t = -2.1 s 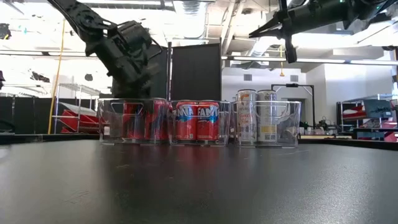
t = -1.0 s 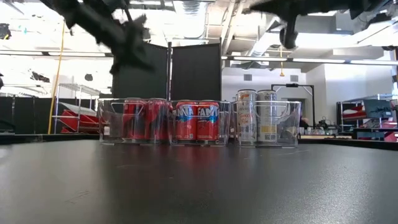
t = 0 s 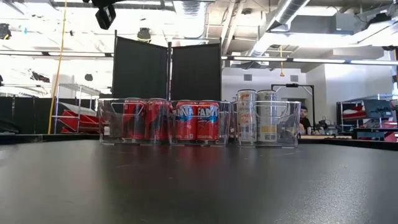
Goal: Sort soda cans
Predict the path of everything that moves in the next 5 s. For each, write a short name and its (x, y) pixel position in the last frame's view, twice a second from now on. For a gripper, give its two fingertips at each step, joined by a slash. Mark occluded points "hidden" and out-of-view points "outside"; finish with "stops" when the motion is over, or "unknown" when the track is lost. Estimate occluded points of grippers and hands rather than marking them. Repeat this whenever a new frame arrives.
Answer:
robot's left gripper: outside outside outside outside (146, 11)/(146, 11) (145, 18)/(145, 18) (135, 27)/(135, 27) (122, 37)/(122, 37) (115, 45)/(115, 45) (105, 46)/(105, 46) (96, 51)/(96, 51)
robot's right gripper: outside outside outside outside (317, 9)/(317, 9) (323, 2)/(323, 2) (320, 17)/(320, 17) (324, 17)/(324, 17) (322, 21)/(322, 21) (321, 25)/(321, 25) (321, 24)/(321, 24)

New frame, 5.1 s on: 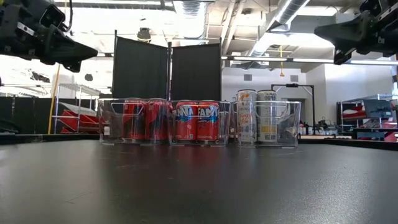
robot's right gripper: (320, 27)/(320, 27) (317, 40)/(317, 40) (318, 37)/(318, 37) (317, 55)/(317, 55) stops

